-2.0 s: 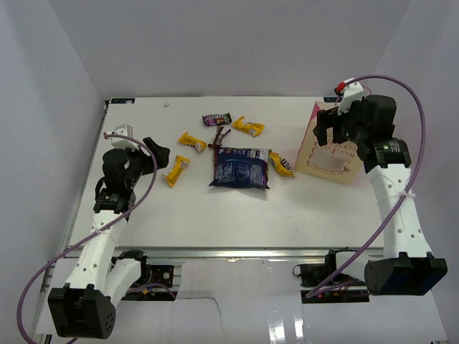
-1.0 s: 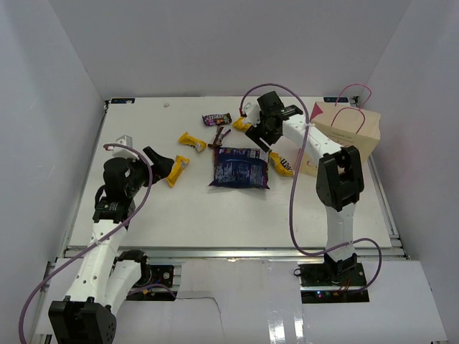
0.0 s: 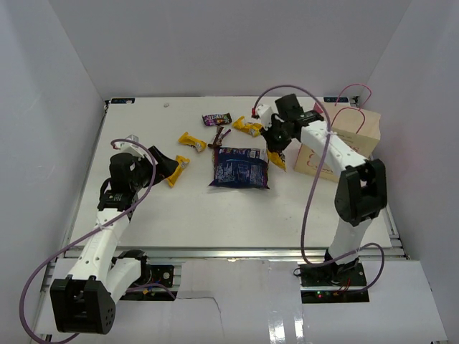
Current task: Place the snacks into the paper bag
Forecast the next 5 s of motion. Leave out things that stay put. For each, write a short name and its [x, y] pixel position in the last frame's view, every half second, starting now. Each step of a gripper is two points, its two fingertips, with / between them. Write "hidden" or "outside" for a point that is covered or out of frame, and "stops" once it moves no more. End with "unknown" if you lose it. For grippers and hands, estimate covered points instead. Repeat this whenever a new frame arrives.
yellow M&M's packet: [276, 157] [335, 70] [347, 92] hidden hidden hidden hidden hidden hidden hidden hidden
yellow snack bar: [176, 171] [176, 171] [176, 171] [176, 171] [176, 170] [188, 157] [266, 99] [318, 98] [323, 86] hidden hidden
robot's left gripper: [160, 171]/[177, 163] [162, 172]/[179, 163] [165, 173]/[182, 164] [162, 169]/[180, 161] [170, 166]/[185, 166] [181, 160]/[184, 160] [275, 92]/[277, 93] [325, 96]/[327, 97] [328, 86]/[330, 87] [330, 100]/[343, 107] [288, 102]/[306, 112]
robot's right gripper: [271, 150]/[272, 148] [334, 53]/[337, 51] [346, 83]/[349, 81] [335, 105]/[348, 90] [336, 100]/[352, 84] [331, 99]/[346, 82] [334, 95]/[351, 84] [344, 88]/[365, 80] [346, 87]/[366, 81] [344, 90]/[364, 84] [325, 99]/[339, 83]

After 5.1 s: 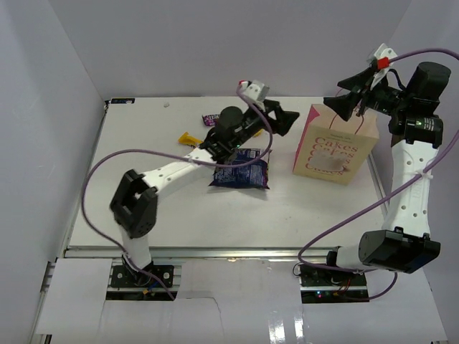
dark blue chip bag: [240, 168] [240, 168] [240, 168] [240, 167] [244, 162] [254, 133] [296, 71] [317, 72] [334, 83] [341, 85] [344, 90]
robot's left gripper: [279, 102]/[298, 112] [183, 170]/[205, 168] [168, 197]/[187, 187] [167, 202]/[187, 192] [168, 199]/[188, 189] [175, 190]/[196, 183] [183, 184]/[204, 180] [186, 182]/[206, 178] [188, 182]/[209, 179] stops
robot's right gripper: [323, 100]/[336, 83] [230, 156]/[238, 139] [217, 157]/[233, 146] [223, 160]/[229, 156] [229, 154]/[230, 153] [245, 116]/[245, 115] [300, 44]/[302, 43] [331, 49]/[333, 49] [350, 60]/[353, 60] [368, 53]/[371, 54] [351, 75]/[370, 80]

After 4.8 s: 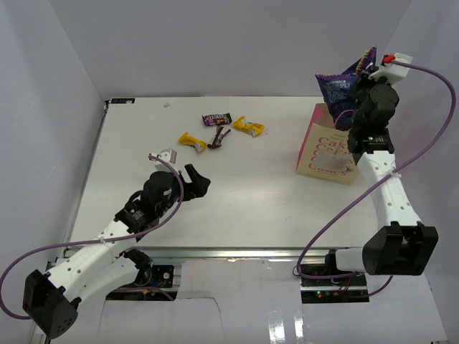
yellow snack bar: [248, 127] [248, 127] [248, 127] [248, 127] [247, 132] [277, 120] [332, 93] hidden hidden hidden hidden
brown chocolate bar: [219, 138] [219, 138] [219, 138] [219, 138] [219, 138] [219, 138] [219, 138] [219, 138] [219, 138] [224, 139] [258, 120]
robot's left gripper: [189, 183]/[209, 180] [190, 184]/[210, 182] [188, 181]/[209, 179] [186, 183]/[207, 179] [192, 178]/[213, 174] [198, 153]/[220, 154] [206, 144]/[227, 148] [215, 130]/[234, 131] [213, 132]/[229, 134] [220, 139]/[223, 139] [258, 108]/[260, 109]
robot's right gripper: [364, 71]/[366, 71] [331, 61]/[364, 53] [239, 118]/[254, 102] [244, 131]/[260, 119] [251, 133]/[254, 130] [248, 123]/[249, 121] [338, 70]/[341, 69] [353, 108]/[362, 103] [349, 105]/[370, 94] [327, 111]/[343, 90] [304, 110]/[320, 90]

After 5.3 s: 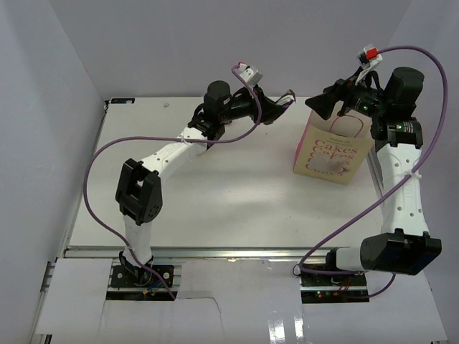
brown chocolate bar: [284, 102] [283, 113] [281, 116] [283, 114] [306, 100] [328, 107] hidden hidden hidden [343, 135] [343, 135]
yellow snack bar: hidden [192, 142] [192, 142] [192, 142] hidden [192, 142] [193, 142] [198, 145] [212, 152] [220, 153] [224, 145]
robot's left gripper: [281, 107]/[283, 109] [281, 119]/[282, 121] [280, 119]/[281, 121] [278, 116]/[284, 123] [232, 111]/[246, 116] [188, 139]/[204, 126] [187, 145]/[200, 133] [196, 148]/[199, 146] [217, 152]/[219, 153] [226, 153]/[228, 155] [223, 150]/[230, 156]
robot's right gripper: [306, 100]/[323, 89] [281, 95]/[293, 100] [281, 99]/[293, 106] [281, 110]/[283, 111] [315, 83]/[318, 82] [331, 87]/[343, 83] [315, 97]/[343, 84] [288, 124]/[302, 102] [239, 143]/[252, 140] [218, 148]/[227, 150] [221, 145]/[223, 145]

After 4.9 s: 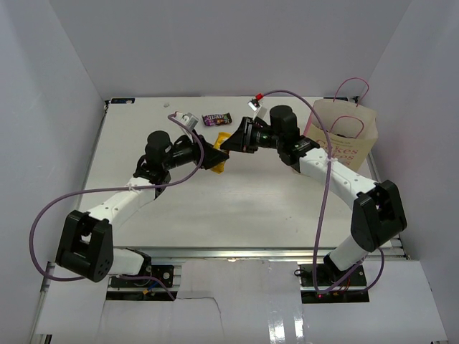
yellow snack bar: [220, 152] [254, 116] [318, 98] [328, 119] [326, 130] hidden [326, 130] stops
purple M&M's packet: [217, 120] [217, 120] [217, 120] [217, 120] [217, 123] [219, 132] [220, 153] [221, 161] [245, 134] [310, 85] [350, 112]
robot's left gripper: [223, 151]/[229, 156] [213, 139]/[224, 146] [209, 125]/[223, 118] [204, 132]/[215, 117] [207, 124]/[211, 117] [210, 131]/[211, 130] [212, 148]/[213, 148] [214, 154]/[214, 155] [209, 144]/[217, 146] [197, 129]/[210, 134] [195, 136]/[209, 139]
robot's right gripper: [221, 146]/[223, 146] [266, 90]/[270, 87] [331, 87]/[337, 85] [320, 99]/[348, 90] [312, 101]/[338, 91] [265, 145]/[271, 119] [225, 158]/[241, 148] [219, 166]/[224, 162] [229, 154]/[229, 153] [338, 66]/[338, 65] [345, 108]/[369, 100]

